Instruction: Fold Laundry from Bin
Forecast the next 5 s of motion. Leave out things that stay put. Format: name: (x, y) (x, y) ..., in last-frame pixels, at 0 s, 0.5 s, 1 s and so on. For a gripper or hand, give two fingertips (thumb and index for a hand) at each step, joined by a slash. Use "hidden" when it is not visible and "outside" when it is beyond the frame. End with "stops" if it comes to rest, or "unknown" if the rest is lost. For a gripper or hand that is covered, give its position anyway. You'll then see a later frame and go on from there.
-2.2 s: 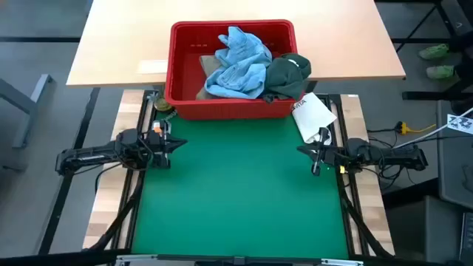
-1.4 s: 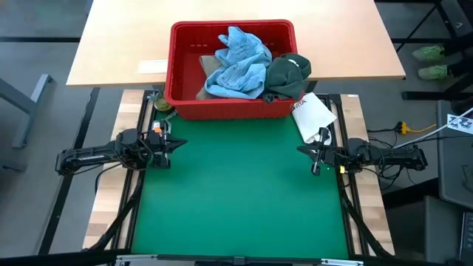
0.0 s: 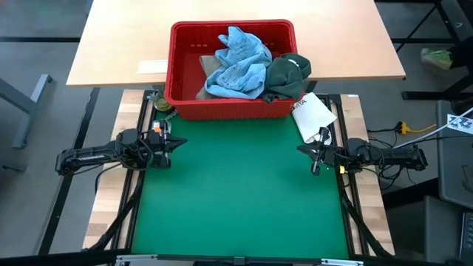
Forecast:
left gripper: (188, 141)/(188, 140) (188, 140)/(188, 138) (185, 137)/(184, 129) (179, 128)/(178, 116) (190, 104)/(187, 94) (206, 76)/(200, 69) (222, 70)/(217, 64) (226, 76)/(221, 71) (229, 74)/(225, 70) (233, 70)/(231, 68) (240, 72)/(239, 70)
right gripper: (296, 149)/(296, 147) (296, 149)/(296, 148) (296, 149)/(296, 148) (296, 149)/(296, 147) (296, 148)/(296, 147) (296, 148)/(296, 146) (296, 148)/(296, 146) (296, 148)/(296, 146) (298, 146)/(298, 144) (299, 143)/(300, 141) (304, 138)/(305, 135)

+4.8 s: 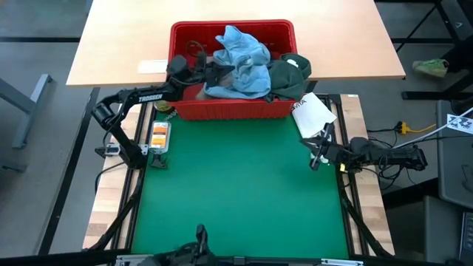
light blue jeans: (240, 64) (242, 66) (242, 66) (242, 66) (242, 66) (242, 66) (242, 66) (243, 66) (245, 69) stops
left gripper: (235, 68)/(234, 66) (246, 78)/(245, 76) (252, 83)/(252, 82) (252, 83)/(252, 82) (252, 84)/(252, 82) (253, 84)/(253, 83) (252, 85)/(252, 83) (247, 91)/(247, 88) (234, 97)/(235, 93) (225, 92)/(229, 86) (226, 85)/(229, 78)
right gripper: (300, 141)/(301, 139) (307, 135)/(311, 129) (309, 129)/(318, 117) (291, 117)/(302, 105) (261, 101)/(271, 89) (250, 92)/(259, 81) (251, 89)/(257, 80) (260, 84)/(263, 80) (272, 79)/(274, 77) (277, 78)/(279, 76) (278, 78)/(279, 76)

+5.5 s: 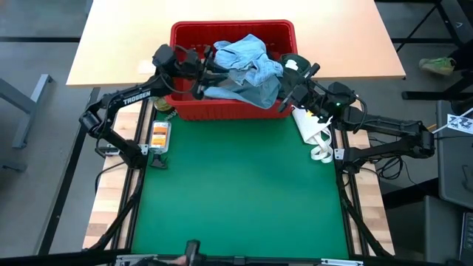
light blue jeans: (247, 72) (247, 72) (247, 72) (247, 72) (246, 72) (245, 72) (238, 73) (219, 78) (194, 95) (167, 115) (167, 129)
left gripper: (228, 78)/(229, 70) (227, 74)/(225, 68) (225, 78)/(221, 69) (224, 76)/(222, 70) (224, 74)/(222, 70) (222, 69)/(220, 67) (212, 51)/(211, 49) (190, 51)/(188, 49) (156, 64)/(154, 61) (118, 80)/(117, 76) (119, 90)/(118, 86)
right gripper: (278, 78)/(279, 76) (278, 78)/(279, 76) (278, 78)/(279, 76) (278, 78)/(279, 76) (278, 78)/(279, 76) (276, 81)/(277, 79) (265, 95)/(265, 93) (245, 117)/(246, 108) (225, 141)/(226, 131) (205, 165)/(205, 154) (206, 182)/(205, 172)
human hand: (183, 264)/(185, 257) (182, 250)/(180, 236) (176, 247)/(171, 233) (180, 250)/(173, 232) (183, 253)/(176, 232) (182, 257)/(174, 236) (162, 262)/(155, 253) outside outside outside outside

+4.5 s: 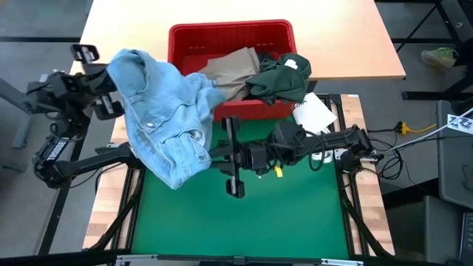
light blue jeans: (167, 115) (167, 129) (183, 136) (207, 138) (219, 140) (230, 141) (233, 142) (234, 143) (233, 143) stops
left gripper: (118, 80)/(117, 76) (119, 90)/(118, 86) (157, 92)/(156, 89) (209, 106)/(209, 103) (238, 127)/(238, 124) (266, 149)/(268, 146) (256, 149)/(258, 143) (236, 143)/(240, 135) (227, 151)/(229, 134) (220, 163)/(220, 134) (216, 163)/(217, 137)
right gripper: (205, 165)/(205, 154) (206, 182)/(205, 172) (209, 189)/(209, 182) (235, 186)/(238, 179) (245, 186)/(248, 180) (254, 187)/(257, 181) (253, 190)/(256, 183) (250, 193)/(253, 184) (249, 195)/(251, 185) (248, 197)/(249, 185) (249, 190)/(250, 180)

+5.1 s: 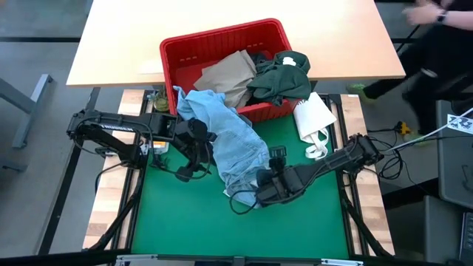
light blue jeans: (230, 143) (228, 142) (227, 141) (224, 136) (228, 131) (237, 128) (248, 128) (256, 130) stops
beige garment: (228, 78) (228, 78) (228, 78) (228, 75) (230, 73) (232, 69) stops
left gripper: (215, 163)/(217, 137) (205, 163)/(208, 140) (202, 150)/(207, 134) (201, 137)/(200, 122) (198, 123)/(192, 111) (203, 116)/(194, 104) stops
right gripper: (249, 188)/(250, 180) (247, 186)/(248, 179) (245, 176)/(246, 171) (245, 170)/(246, 167) (253, 163)/(254, 160) (277, 147)/(278, 144) (300, 145)/(301, 142) (310, 149)/(311, 146) (312, 151)/(313, 147) (311, 156)/(311, 148) (309, 163)/(311, 151)

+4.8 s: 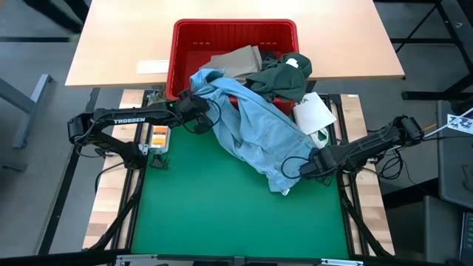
light blue jeans: (256, 130) (256, 130) (256, 130) (256, 130) (256, 130) (253, 128) (252, 126) (251, 126) (249, 134) (249, 138) (250, 138)
left gripper: (204, 115)/(194, 103) (204, 115)/(194, 103) (204, 115)/(194, 103) (204, 115)/(194, 103) (204, 115)/(194, 103) (204, 115)/(194, 103) (204, 115)/(194, 103) (204, 115)/(194, 103) (203, 118)/(195, 105) (202, 126)/(197, 112) (203, 135)/(200, 121)
right gripper: (311, 159)/(313, 149) (305, 168)/(308, 154) (290, 188)/(303, 178) (279, 192)/(293, 185) (271, 183)/(285, 179) (268, 176)/(280, 174) (269, 172)/(275, 170) (268, 173)/(272, 171) (279, 186)/(282, 185) (286, 193)/(289, 191) (288, 192)/(290, 191)

